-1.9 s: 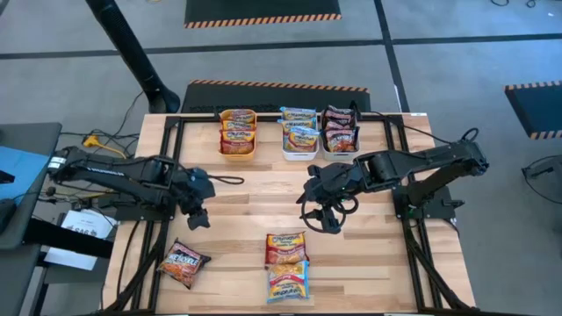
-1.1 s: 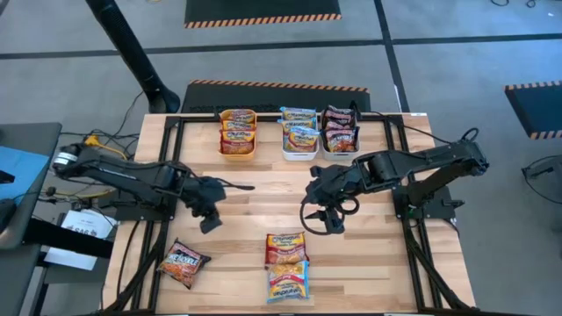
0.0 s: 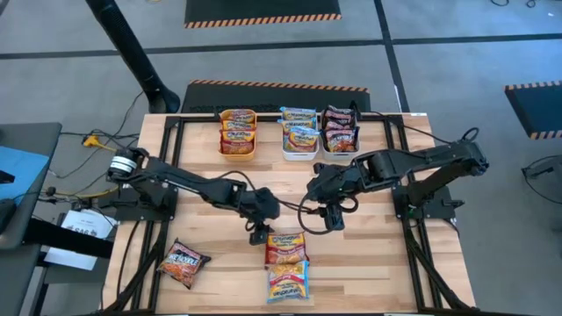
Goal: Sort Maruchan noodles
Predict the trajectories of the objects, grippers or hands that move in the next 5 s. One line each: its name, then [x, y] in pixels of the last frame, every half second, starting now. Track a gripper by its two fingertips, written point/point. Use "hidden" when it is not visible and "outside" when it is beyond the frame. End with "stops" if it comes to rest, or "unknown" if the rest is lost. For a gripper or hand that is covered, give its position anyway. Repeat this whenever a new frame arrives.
red and yellow noodle packet: [286, 249] [286, 249] [286, 249] [287, 251] [289, 257] [288, 255] [280, 239] [267, 218] [257, 210] [251, 209] [246, 206]
blue and yellow noodle packet: [288, 281] [288, 281] [288, 281] [289, 283] [290, 291] [290, 296] stops
robot's left gripper: [275, 220]/[274, 232] [280, 226]/[279, 238] [282, 233]/[281, 244] [282, 238]/[280, 249] [279, 247]/[279, 253] [282, 246]/[282, 246] [276, 226]/[276, 226] [263, 209]/[263, 209] [253, 203]/[253, 203] [247, 202]/[247, 202] [241, 197]/[241, 197]
robot's right gripper: [308, 214]/[305, 198] [307, 208]/[304, 192] [305, 197]/[303, 181] [306, 195]/[305, 180] [306, 194]/[305, 181] [308, 194]/[307, 182] [310, 193]/[309, 181] [312, 187]/[312, 175] [310, 194]/[310, 180] [310, 202]/[309, 189] [306, 204]/[305, 192]

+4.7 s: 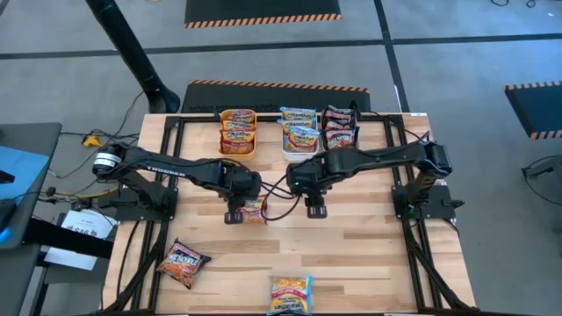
red and yellow noodle packet: [249, 209] [244, 204] [238, 199] [236, 199] stops
robot's left gripper: [244, 202]/[244, 202] [239, 194]/[239, 194] [233, 185]/[233, 185] [226, 172]/[226, 172] [221, 165]/[221, 165] stops
robot's right gripper: [308, 203]/[308, 191] [302, 204]/[301, 192] [282, 206]/[282, 193] [263, 199]/[262, 183] [241, 186]/[241, 170] [236, 193]/[236, 178] [238, 199]/[240, 186] [241, 201]/[243, 188] [242, 201]/[244, 188] [246, 199]/[249, 190] [248, 195]/[248, 195]

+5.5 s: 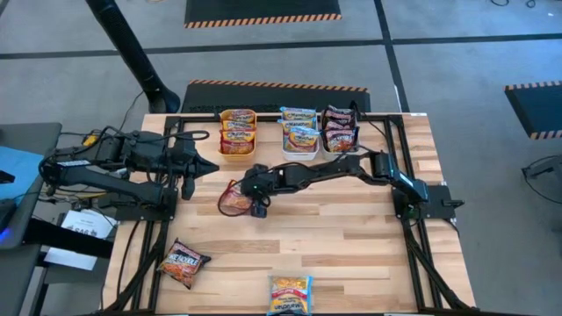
red and yellow noodle packet: [236, 198] [235, 193] [232, 164] [234, 153] [235, 143] [236, 136] stops
robot's left gripper: [219, 167]/[219, 167] [217, 162]/[217, 162] [203, 153]/[203, 153] stops
robot's right gripper: [247, 194]/[247, 194] [245, 188]/[245, 188] [240, 163]/[240, 163] [241, 138]/[241, 137] [242, 137]/[242, 137] [244, 135]/[243, 134] [243, 141]/[241, 136] [241, 144]/[240, 138] [240, 151]/[240, 145] stops

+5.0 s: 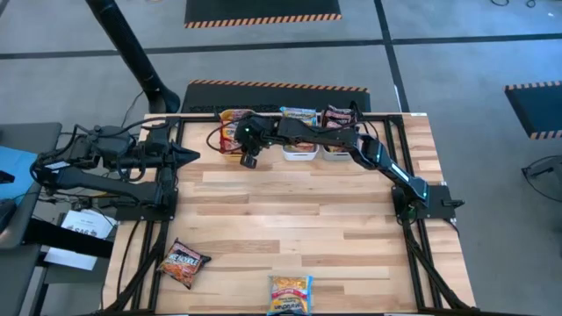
robot's left gripper: [201, 154]/[201, 154] [201, 154]/[201, 154] [201, 156]/[201, 156] [201, 152]/[201, 152] [207, 147]/[207, 148] [214, 139]/[218, 146] [224, 140]/[227, 145] [232, 149]/[235, 154] [234, 144]/[237, 149] [236, 150]/[238, 154] [238, 145]/[241, 149]
robot's right gripper: [241, 148]/[243, 143] [243, 150]/[245, 145] [244, 148]/[246, 142] [255, 141]/[257, 135] [269, 131]/[271, 124] [277, 147]/[279, 140] [282, 172]/[283, 164] [302, 182]/[303, 175] [305, 187]/[307, 179] stops

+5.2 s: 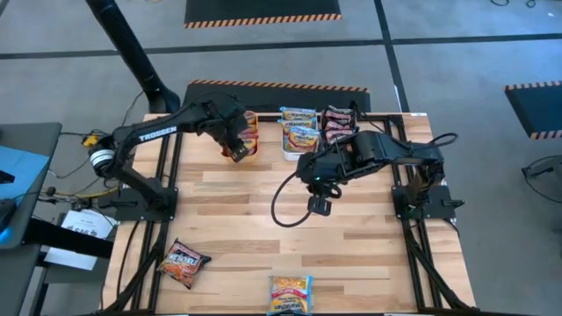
robot's left gripper: [239, 144]/[242, 148] [244, 160]/[246, 164] [246, 182]/[247, 186] [246, 189]/[247, 194] [245, 188]/[246, 193] [246, 187]/[246, 192] [249, 184]/[250, 189] [252, 181]/[253, 186] [253, 177]/[254, 182] stops
robot's right gripper: [308, 189]/[310, 182] [315, 214]/[314, 206] [328, 229]/[326, 221] [327, 239]/[324, 233] [312, 239]/[309, 233] [304, 246]/[297, 237] [298, 261]/[287, 250] [301, 281]/[288, 272] [297, 287]/[285, 279] [297, 294]/[284, 286] [293, 286]/[282, 277]

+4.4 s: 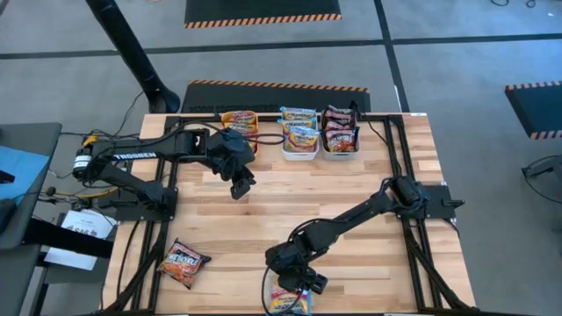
blue and yellow noodle packet: [290, 297] [291, 296] [292, 296] [293, 295] [289, 286] [279, 256] [278, 221] [291, 197] [303, 179] [307, 185] [293, 185]
robot's left gripper: [254, 177]/[256, 182] [254, 177]/[256, 182] [254, 178]/[256, 183] [254, 178]/[255, 183] [254, 177]/[255, 181] [251, 165]/[253, 169] [248, 155]/[250, 159] [247, 152]/[249, 156] [247, 152]/[249, 156] [248, 151]/[252, 157] [257, 154]/[261, 160]
robot's right gripper: [297, 295]/[284, 287] [291, 286]/[279, 278] [295, 287]/[285, 278] [292, 284]/[289, 281] [287, 272]/[287, 272] [285, 248]/[285, 248] [285, 217]/[285, 217] [292, 186]/[292, 186] [308, 176]/[308, 176] [313, 184]/[313, 184] [299, 184]/[299, 184]

